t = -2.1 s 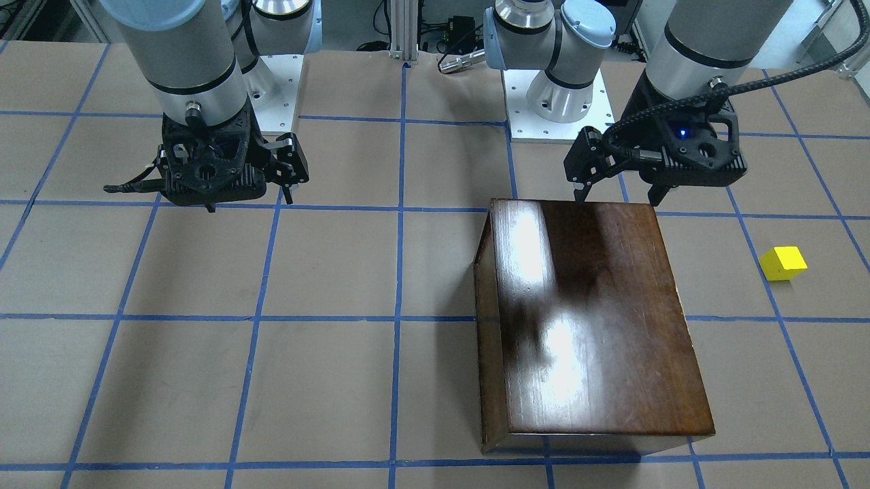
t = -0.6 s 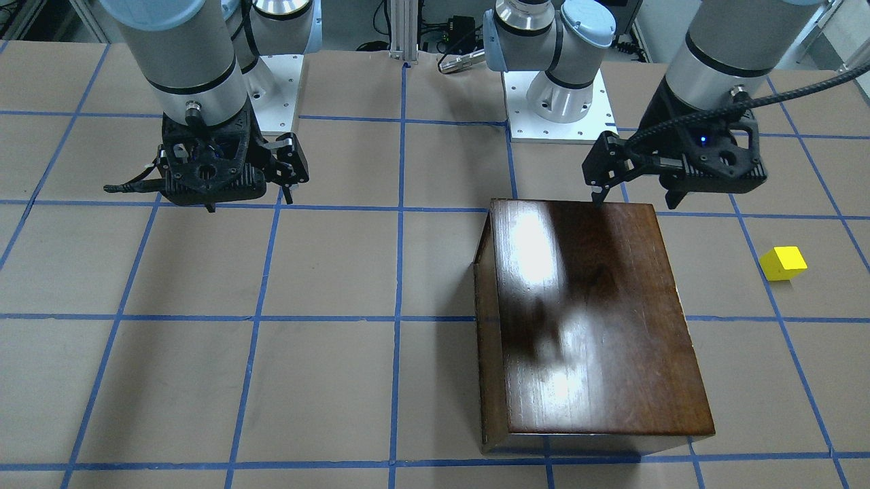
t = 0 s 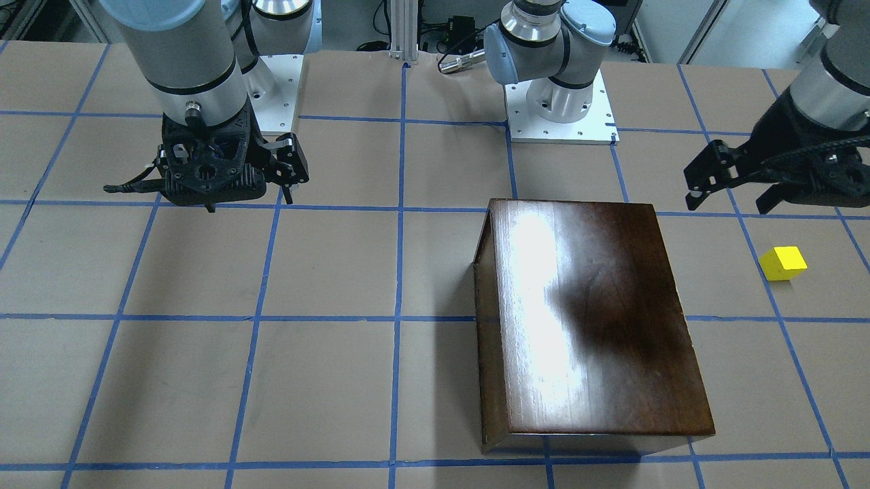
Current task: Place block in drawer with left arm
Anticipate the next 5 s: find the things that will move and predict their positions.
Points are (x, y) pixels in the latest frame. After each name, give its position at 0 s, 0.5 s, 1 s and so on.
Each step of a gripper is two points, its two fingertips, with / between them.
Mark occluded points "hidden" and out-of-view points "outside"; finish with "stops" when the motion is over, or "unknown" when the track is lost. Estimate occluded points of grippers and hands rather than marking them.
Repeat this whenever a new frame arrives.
light wooden drawer with dark front: hidden hidden hidden hidden hidden hidden hidden (598, 321) (610, 321) (627, 321) (649, 321)
robot's left gripper: (755, 209)/(690, 205) (812, 206)/(752, 200) (821, 219)/(767, 210) (779, 280)/(738, 269) (741, 314)/(711, 302) (716, 322)/(689, 309) (699, 328)/(672, 314) (698, 335)/(671, 322) (708, 336)/(679, 323) (728, 329)/(701, 317) (748, 320)/(722, 309)

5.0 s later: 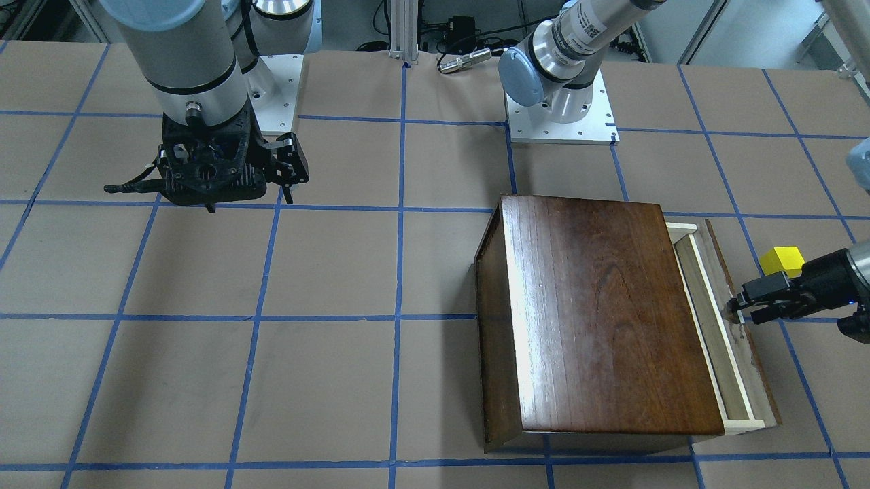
light wooden drawer with dark front: (650, 321) (658, 321) (666, 321) (674, 321) stops
robot's left gripper: (749, 319)/(723, 309) (766, 310)/(739, 301) (771, 308)/(744, 298) (780, 304)/(752, 294) (805, 275)/(769, 264) (813, 220)/(765, 211) (735, 196)/(676, 194) (674, 192)/(611, 195) (660, 192)/(596, 195) (660, 208)/(594, 208) (665, 207)/(599, 206)

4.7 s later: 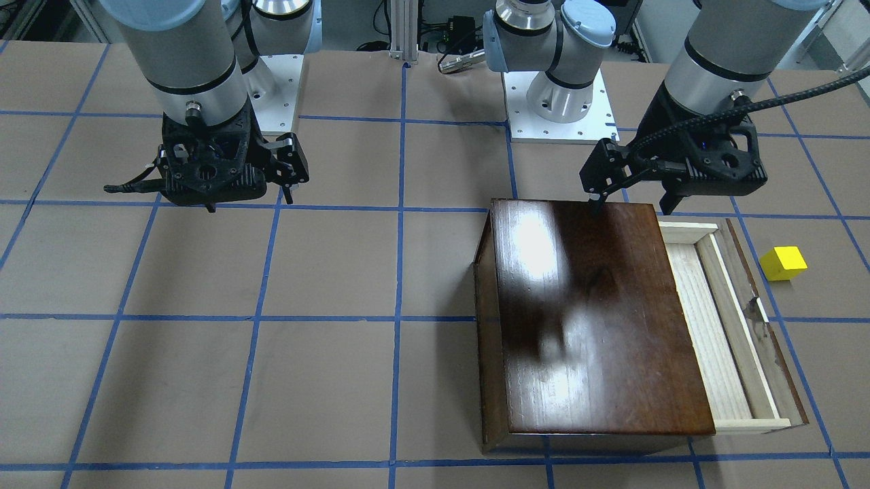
robot's left gripper: (660, 210)/(594, 210) (682, 201)/(617, 198) (757, 186)/(694, 175) (810, 193)/(758, 170) (825, 212)/(780, 182) (829, 241)/(794, 204) (815, 261)/(789, 221) (798, 261)/(775, 223) (795, 270)/(774, 233) (793, 275)/(772, 238) (789, 282)/(769, 245)

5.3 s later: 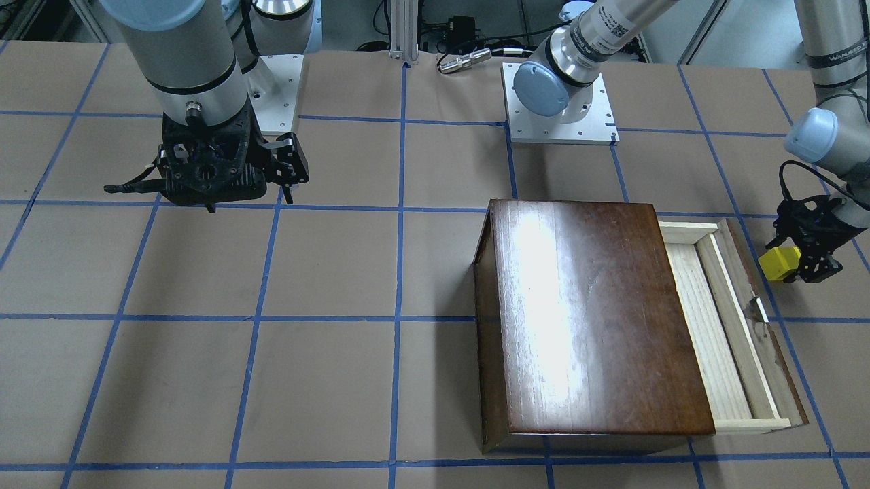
yellow block: (780, 262) (798, 249) (816, 236) (830, 225) (827, 224) (802, 238) (757, 267) (714, 296) (707, 306) stops
robot's left gripper: (788, 282)/(769, 247) (783, 277)/(771, 256) (804, 270)/(791, 248) (842, 238)/(825, 215) (843, 228)/(823, 203) (807, 265)/(787, 237) (735, 297)/(721, 267) (715, 316)/(704, 286) (706, 329)/(696, 299) (704, 328)/(691, 291) (708, 290)/(689, 238)

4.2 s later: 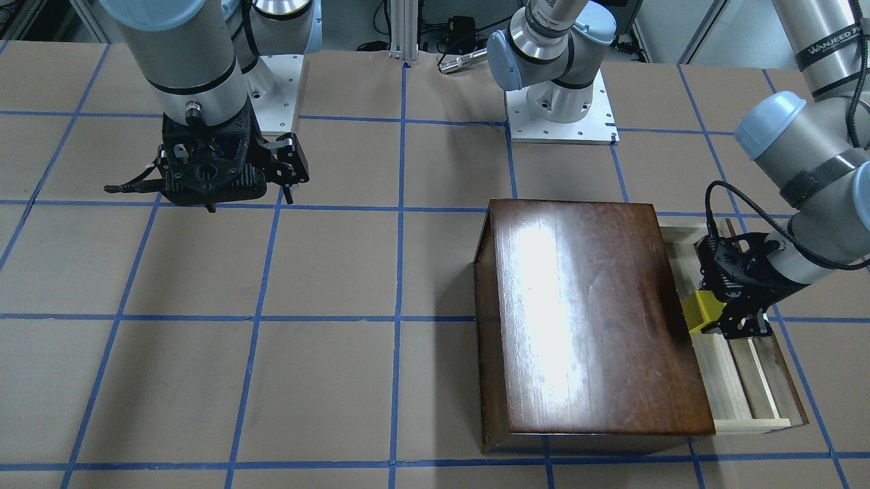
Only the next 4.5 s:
robot's left gripper: (704, 329)/(694, 300) (706, 323)/(688, 273) (713, 261)/(692, 208) (707, 211)/(663, 164) (663, 186)/(602, 156) (626, 169)/(559, 162) (633, 169)/(567, 170) (622, 172)/(557, 171) stops

